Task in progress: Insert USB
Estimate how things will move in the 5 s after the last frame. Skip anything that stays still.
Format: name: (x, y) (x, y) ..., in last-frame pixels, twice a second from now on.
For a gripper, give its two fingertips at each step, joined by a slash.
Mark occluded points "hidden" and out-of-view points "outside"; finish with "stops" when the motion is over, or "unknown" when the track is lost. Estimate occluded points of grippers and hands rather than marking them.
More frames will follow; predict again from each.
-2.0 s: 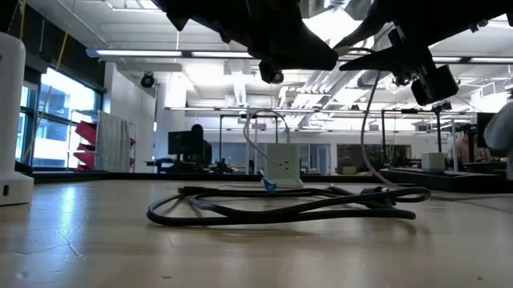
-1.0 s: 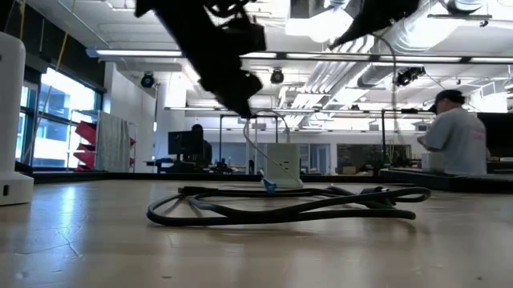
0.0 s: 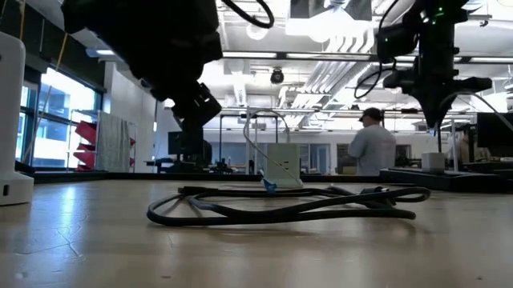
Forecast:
white USB cable: (473, 104) (465, 120) stops
white tower power strip: (3, 122) (3, 122) (3, 122) (3, 122) (3, 122) (3, 122) (3, 122) (3, 122) (3, 122) (3, 122) (17, 124)
robot's left gripper: (204, 109)/(208, 115) (216, 105)/(220, 110) (218, 105)/(222, 110) (218, 101)/(222, 107) (217, 75)/(220, 77) (195, 15)/(195, 15) (64, 6)/(64, 6) outside outside outside outside
robot's right gripper: (435, 127)/(435, 127) (432, 145)/(432, 145) (433, 154)/(433, 154) (400, 127)/(415, 128) (364, 50)/(372, 60) (284, 18)/(278, 43) (206, 166)/(211, 165) (202, 192)/(204, 190) (199, 204)/(200, 200) (199, 174)/(199, 174) (173, 120)/(173, 120)

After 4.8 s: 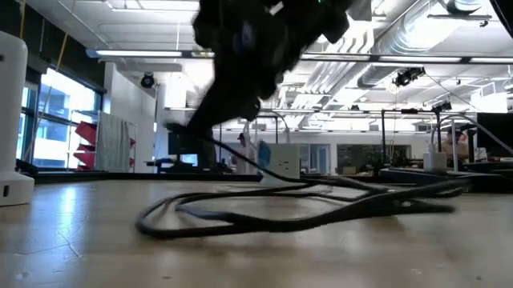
black USB cable with blue tag: (297, 202) (265, 213) (255, 221) (263, 210) (267, 200) (266, 200) (265, 200) (267, 203) (271, 207) (273, 210) (269, 212)
white tower power strip: (3, 122) (39, 128) (53, 129) (50, 129) stops
robot's left gripper: outside (29, 154)/(29, 154) (102, 122)/(102, 122) (144, 138)/(143, 133) (141, 145)/(139, 141) (97, 143)/(84, 137) (107, 139)/(98, 133) (104, 140)/(94, 134) (119, 146)/(108, 147) (136, 152)/(131, 156) (132, 183)/(127, 191)
robot's right gripper: (189, 132)/(189, 132) (160, 118)/(160, 118) (165, 122)/(165, 122) (173, 127)/(173, 127) (185, 136)/(185, 136) (201, 200)/(188, 193) (183, 184)/(181, 183) (176, 204)/(167, 198) (176, 190)/(176, 190) (159, 173)/(159, 173) (153, 167)/(153, 167)

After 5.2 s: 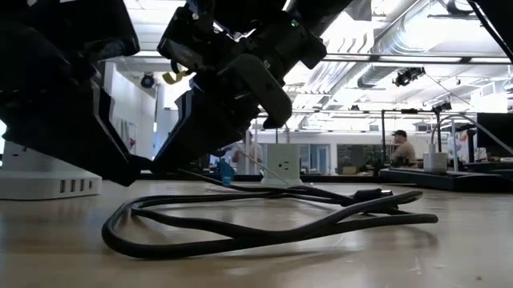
black USB cable with blue tag: (267, 213) (267, 214) (242, 216) (234, 214) (236, 214) (248, 218) (216, 208) (184, 197) (159, 188) (142, 196) (132, 188)
robot's left gripper: (136, 174)/(133, 180) (137, 173)/(137, 173) (109, 157)/(109, 157) (107, 148)/(107, 148) (106, 147)/(106, 147) (92, 151)/(90, 152) outside outside outside (11, 173)/(11, 173) (16, 177)/(16, 177)
robot's right gripper: (155, 169)/(155, 169) (153, 167)/(153, 167) (129, 160)/(131, 162) (109, 133)/(116, 135) (111, 139)/(117, 140) (118, 143)/(118, 143) (144, 152)/(144, 152) (145, 156)/(145, 156) (125, 177)/(125, 177) (113, 185)/(113, 185) (105, 186)/(105, 186)

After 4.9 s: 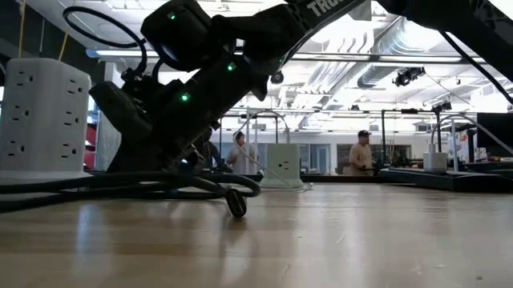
robot's left gripper: (15, 177)/(15, 177) (12, 179)/(12, 179) (5, 182)/(5, 182) (18, 176)/(18, 176) (26, 186)/(26, 186) (9, 183)/(9, 183) outside outside (152, 13)/(152, 13) (165, 58)/(165, 58) (154, 81)/(154, 81)
robot's right gripper: (105, 186)/(105, 186) (106, 186)/(106, 186) (108, 183)/(108, 183) (98, 175)/(98, 175) (90, 191)/(90, 191) (84, 174)/(96, 177) (183, 94)/(188, 100) (342, 51)/(340, 60) (402, 36)/(398, 46) (386, 69)/(386, 78) (386, 98)/(387, 106)

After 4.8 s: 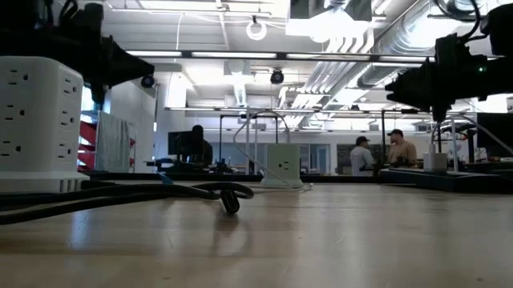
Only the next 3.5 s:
robot's left gripper: (156, 70)/(156, 70) (153, 91)/(153, 91) (148, 88)/(148, 88) (137, 58)/(137, 58) (138, 57)/(138, 57) (138, 60)/(138, 60) (138, 61)/(138, 61) (123, 65)/(123, 65)
robot's right gripper: (385, 90)/(386, 98) (386, 99)/(387, 106) (409, 56)/(402, 69) (414, 56)/(406, 68) (413, 59)/(405, 71) (416, 64)/(406, 70) stops

